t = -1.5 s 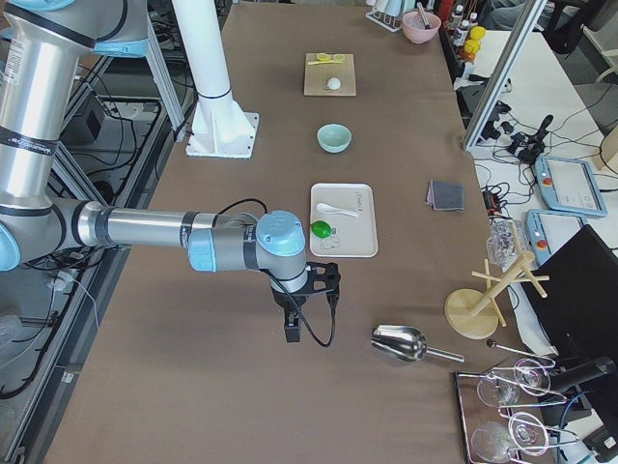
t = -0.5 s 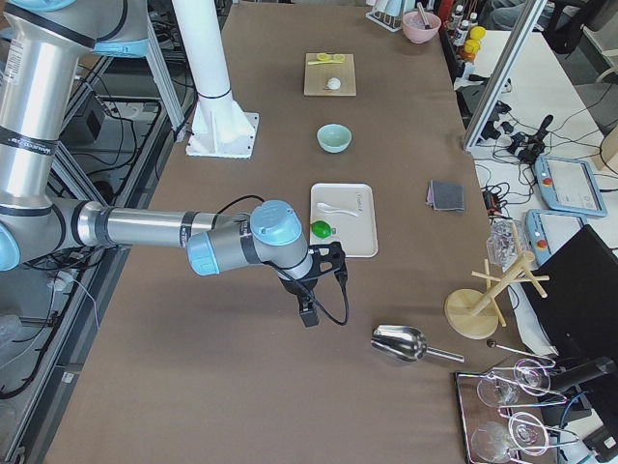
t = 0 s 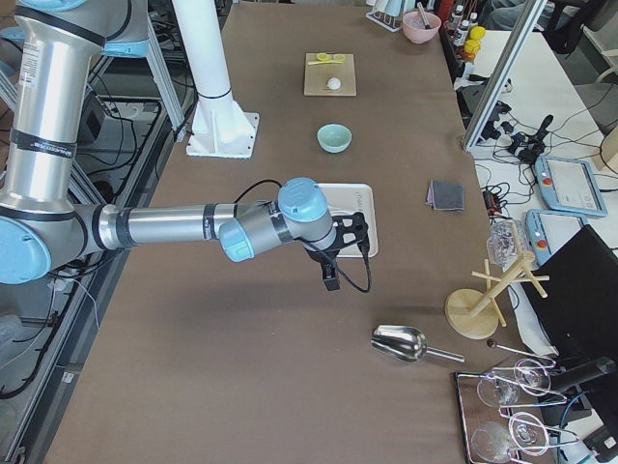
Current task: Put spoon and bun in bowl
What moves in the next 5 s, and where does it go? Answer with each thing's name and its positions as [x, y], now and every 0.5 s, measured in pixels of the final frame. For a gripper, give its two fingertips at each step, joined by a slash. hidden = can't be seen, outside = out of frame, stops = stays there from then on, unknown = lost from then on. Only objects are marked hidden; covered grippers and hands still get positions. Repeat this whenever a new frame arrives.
white spoon: [335, 210] [335, 210] [335, 210] [335, 210] [335, 209] [335, 206] [336, 196] [339, 172] [342, 148] [342, 139] [340, 141]
left gripper: [333, 290]/[332, 281] [342, 257]/[341, 249] [351, 225]/[350, 217] [347, 219]/[346, 211] [342, 218]/[342, 210] [342, 213]/[342, 207] [342, 201]/[342, 197] [342, 176]/[344, 173] [343, 152]/[345, 149] [345, 147]/[347, 143] [349, 154]/[350, 148]

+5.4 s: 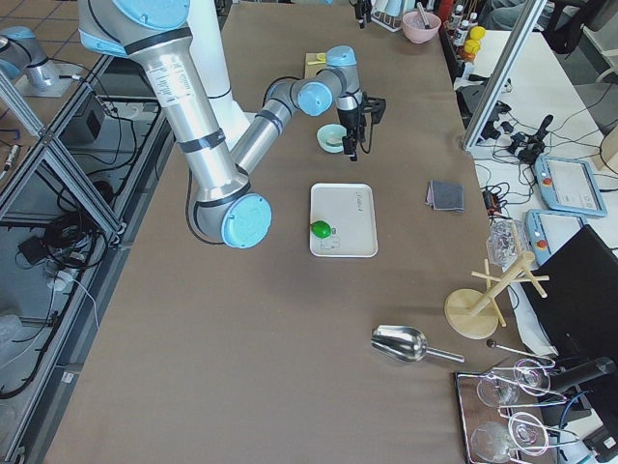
white bun: hidden [333, 84] [333, 84] [333, 84] [334, 83] [334, 93] [334, 109] [333, 125] [328, 134] stops
left gripper: [352, 160]/[351, 153] [364, 208]/[364, 198] [355, 257]/[355, 247] [349, 280]/[349, 269] [347, 282]/[347, 271] [344, 285]/[344, 274] [340, 289]/[340, 279] [335, 294]/[335, 283] [334, 295]/[334, 284] [325, 302]/[325, 291] [310, 314]/[311, 303]
right gripper: [362, 28]/[369, 22] [352, 50]/[361, 45] [338, 74]/[347, 67] [331, 84]/[340, 77] [332, 83]/[338, 77] [331, 95]/[336, 88] [330, 112]/[335, 105] [328, 129]/[334, 121] [328, 130]/[335, 123] [335, 114]/[344, 107] [348, 88]/[356, 80]

